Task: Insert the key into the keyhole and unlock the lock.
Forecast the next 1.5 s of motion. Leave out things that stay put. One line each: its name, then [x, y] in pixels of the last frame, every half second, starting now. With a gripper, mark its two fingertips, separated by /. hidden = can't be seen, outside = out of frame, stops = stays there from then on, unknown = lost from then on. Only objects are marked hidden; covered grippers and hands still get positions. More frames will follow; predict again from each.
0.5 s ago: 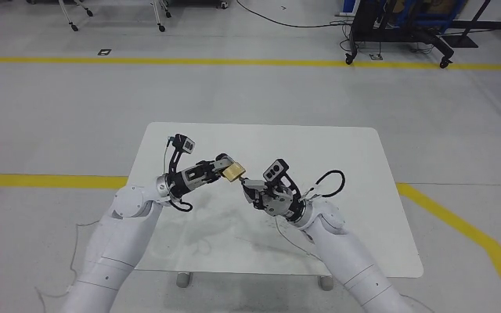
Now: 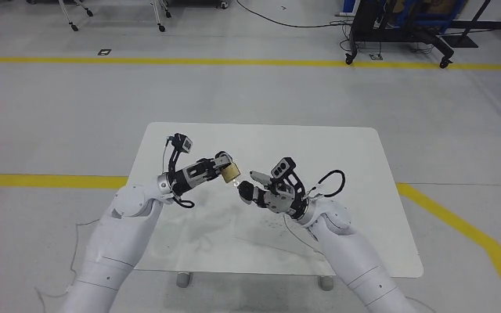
brass padlock: [229, 170] [249, 189] [263, 204] [262, 203]
small silver key: [235, 182] [251, 200] [267, 213] [265, 213]
robot's left gripper: [231, 157]/[231, 156] [255, 177]/[255, 177] [260, 197]/[263, 196] [243, 179]/[269, 173]
robot's right gripper: [252, 172]/[238, 188] [350, 148]/[295, 170] [352, 148]/[296, 170] [384, 140]/[317, 156]

